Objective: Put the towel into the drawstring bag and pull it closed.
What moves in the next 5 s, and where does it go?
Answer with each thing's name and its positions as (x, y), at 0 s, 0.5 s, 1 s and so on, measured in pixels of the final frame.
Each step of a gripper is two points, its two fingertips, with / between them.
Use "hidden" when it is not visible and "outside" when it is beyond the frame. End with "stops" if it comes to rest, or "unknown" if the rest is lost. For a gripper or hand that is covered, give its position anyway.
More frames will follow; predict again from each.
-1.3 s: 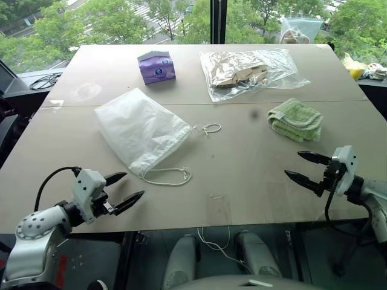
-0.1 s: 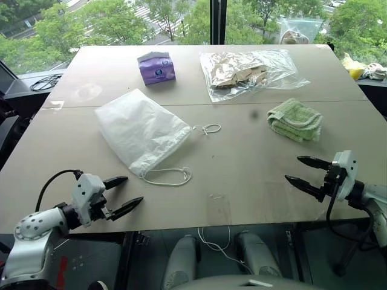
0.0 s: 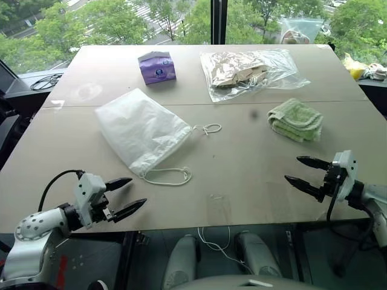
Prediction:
white drawstring bag: (142, 129) (143, 129) (143, 129) (143, 129) (140, 124) (137, 120) (138, 114) (145, 108) (151, 104) stops
green folded towel: (295, 120) (295, 120) (295, 120) (295, 120) (295, 120) (295, 120) (295, 120) (294, 121) (293, 121) (287, 121) (276, 120)
left gripper: (132, 179)/(147, 199) (136, 162)/(154, 181) (139, 146)/(161, 163) (143, 134)/(167, 149) (141, 130)/(158, 142) (139, 127)/(150, 136) (141, 121)/(144, 124) (141, 106)/(144, 109) (141, 94)/(145, 98) (142, 97)/(145, 101) (144, 100)/(147, 103)
right gripper: (296, 158)/(284, 176) (287, 155)/(276, 175) (278, 152)/(268, 174) (271, 149)/(262, 172) (271, 148)/(262, 171) (272, 148)/(261, 171) (277, 142)/(266, 162) (289, 128)/(278, 140) (299, 118)/(287, 125) (290, 121)/(284, 125) (280, 121)/(278, 124)

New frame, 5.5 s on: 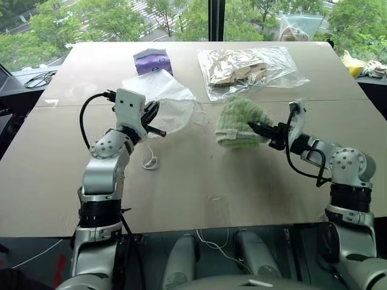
white drawstring bag: (160, 103) (170, 105) (176, 105) (186, 98) (201, 99) (202, 100) (207, 105) (211, 107) stops
green folded towel: (242, 123) (218, 131) (209, 132) (209, 127) (211, 119) (211, 111) (211, 107) (212, 105) (213, 105) (213, 105) hidden
left gripper: (157, 101)/(159, 103) (166, 104)/(169, 105) (177, 105)/(179, 107) (190, 104)/(192, 106) (204, 103)/(206, 105) (217, 103)/(219, 105) (217, 98)/(220, 100) (215, 95)/(218, 97) (214, 94)/(216, 96) (206, 102)/(210, 105) (192, 121)/(200, 128)
right gripper: (250, 125)/(248, 123) (226, 132)/(223, 130) (216, 134)/(215, 131) (216, 128)/(215, 125) (214, 117)/(213, 114) (215, 111)/(214, 108) (218, 105)/(213, 108) (234, 121)/(219, 132) (247, 125)/(236, 134) (258, 117)/(255, 119) (259, 116)/(256, 118)

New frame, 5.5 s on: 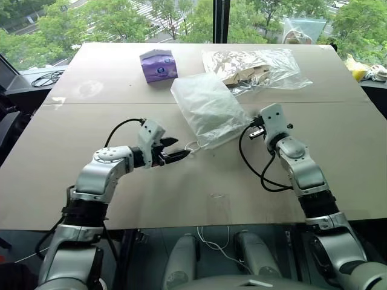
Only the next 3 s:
white drawstring bag: (210, 109) (211, 102) (213, 92) (215, 83) (215, 85) (210, 90) (206, 94)
left gripper: (178, 140)/(190, 151) (165, 122)/(175, 130) (143, 99)/(149, 103) (120, 77)/(123, 77) (124, 78)/(129, 79) (143, 92)/(149, 94) (146, 108)/(160, 112)
right gripper: (260, 115)/(258, 117) (272, 107)/(270, 109) (287, 98)/(284, 99) (302, 88)/(299, 88) (293, 96)/(290, 97) (276, 109)/(271, 111) (281, 122)/(265, 128)

